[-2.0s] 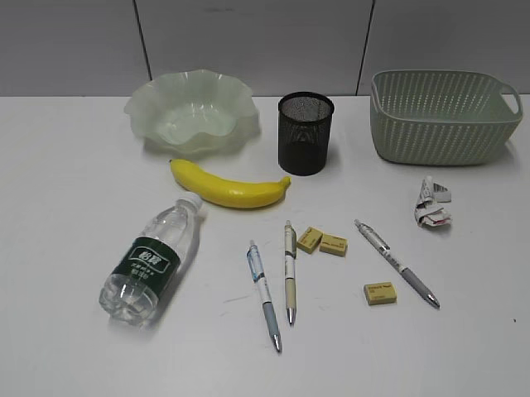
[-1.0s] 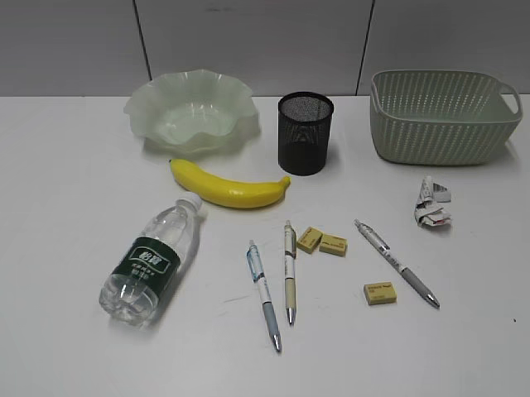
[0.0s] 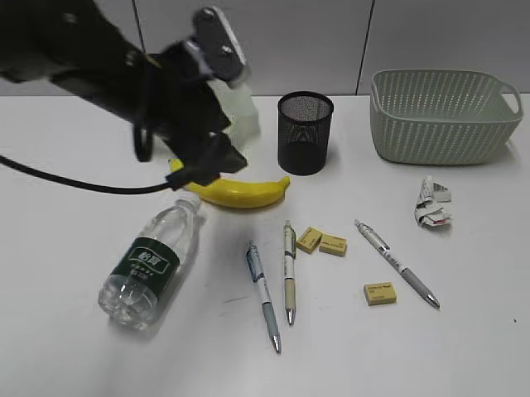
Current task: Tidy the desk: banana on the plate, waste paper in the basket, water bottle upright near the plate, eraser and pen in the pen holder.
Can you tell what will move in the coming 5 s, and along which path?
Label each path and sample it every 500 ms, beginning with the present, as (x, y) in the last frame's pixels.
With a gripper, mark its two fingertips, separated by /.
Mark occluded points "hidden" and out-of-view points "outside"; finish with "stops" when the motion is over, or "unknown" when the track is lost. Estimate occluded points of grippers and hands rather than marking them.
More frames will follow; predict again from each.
yellow banana: (229, 188) (229, 188) (228, 184) (223, 162) (198, 108) (179, 94) (165, 130) (164, 117) (166, 126) (168, 137) (168, 147)
pale green wavy plate: (190, 112) (190, 112) (190, 112) (190, 112) (191, 112) (191, 113) (189, 116) (187, 125) (176, 131) (169, 136) (170, 136)
robot's left gripper: (219, 126)/(233, 160) (253, 167)/(259, 201) (253, 185)/(256, 206) (254, 166)/(257, 188) (218, 76)/(226, 98) (205, 95)/(216, 113) (196, 117)/(206, 134) (197, 98)/(208, 116) (200, 138)/(210, 155) (199, 124)/(209, 142) (179, 92)/(200, 116)

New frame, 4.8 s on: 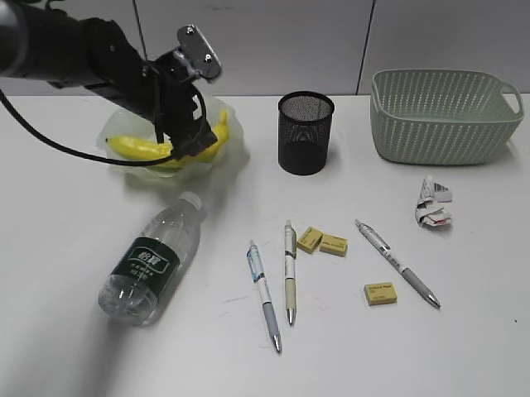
crumpled waste paper: (432, 203) (432, 203) (432, 203) (432, 203) (432, 203) (429, 205) (458, 142) (469, 110) (451, 132) stops
robot's left gripper: (193, 112)/(210, 140) (107, 43)/(125, 51) outside outside outside outside outside outside outside (103, 165)/(143, 180) (161, 221)/(194, 234)
robot's right gripper: outside outside outside outside (491, 175)/outside (400, 192)/(435, 195) (454, 108)/(459, 107) (455, 71)/(500, 66) outside outside outside

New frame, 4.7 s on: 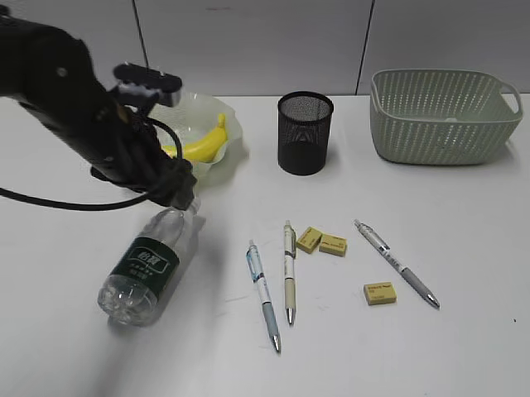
clear water bottle with green label: (151, 260) (140, 247) (129, 235) (118, 222) (126, 216) (139, 192) (149, 178) (149, 190) (145, 199) (140, 206) (139, 207)
robot's left gripper: (147, 187)/(184, 202) (166, 218)/(191, 227) (116, 159)/(145, 166) (120, 180)/(148, 190) (117, 186)/(144, 198) (144, 123)/(172, 133) (150, 134)/(177, 143) (152, 142)/(179, 151) (147, 153)/(175, 163) (140, 141)/(173, 154) (122, 121)/(158, 137)

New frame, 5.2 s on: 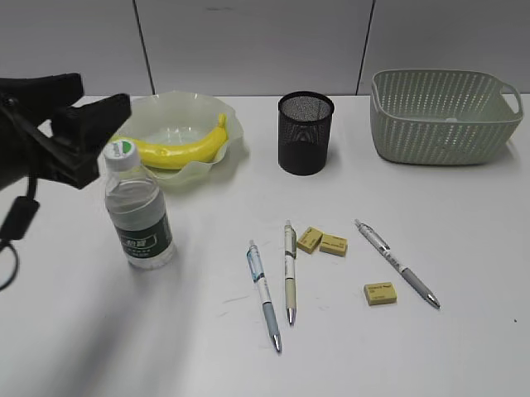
grey and white pen: (397, 264) (397, 264) (397, 264) (394, 246) (383, 181) (371, 116) (328, 66) (314, 96) (308, 121) stops
robot's left gripper: (82, 88)/(123, 105) outside outside outside outside outside outside outside outside outside (153, 93)/(172, 105)
robot's right gripper: outside outside outside (503, 228)/outside (377, 241)/(401, 230) (373, 225)/(382, 222) (325, 10)/(335, 7) (293, 75)/(317, 68) (438, 106)/(477, 94) outside outside

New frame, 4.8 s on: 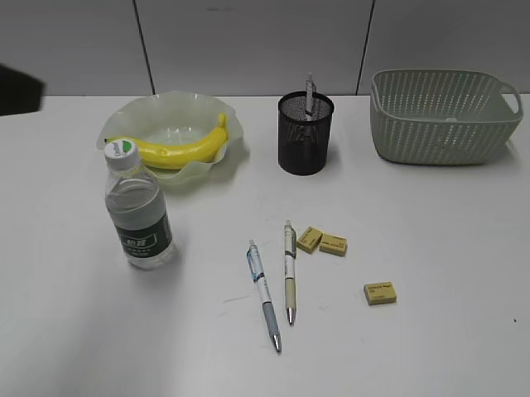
blue and white pen: (264, 296) (264, 296) (264, 296) (265, 292) (293, 157) (313, 38) (312, 87) (312, 117) stops
robot's left gripper: (4, 87)/(25, 96) (260, 193)/(287, 206) (247, 230)/(276, 231) (249, 259)/(264, 259) (292, 112)/(303, 112) outside (326, 51)/(334, 54) (314, 36)/(337, 43) outside outside outside

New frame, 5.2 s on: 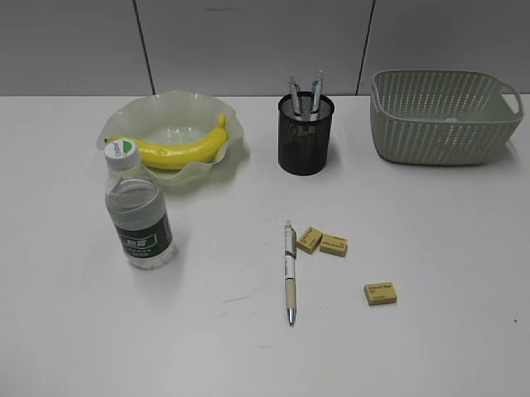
beige and white pen: (290, 272) (290, 272) (290, 272) (290, 272) (270, 188) (269, 114) (298, 78) (304, 121) stops
robot's left gripper: outside outside outside outside outside outside outside outside outside outside (220, 85)/(236, 100)
robot's right gripper: outside outside (313, 198)/(339, 190) (277, 283)/(306, 275) (275, 268)/(283, 266) (287, 21)/(296, 18) (301, 78)/(309, 77) (297, 59)/(333, 52) (505, 203)/outside outside outside

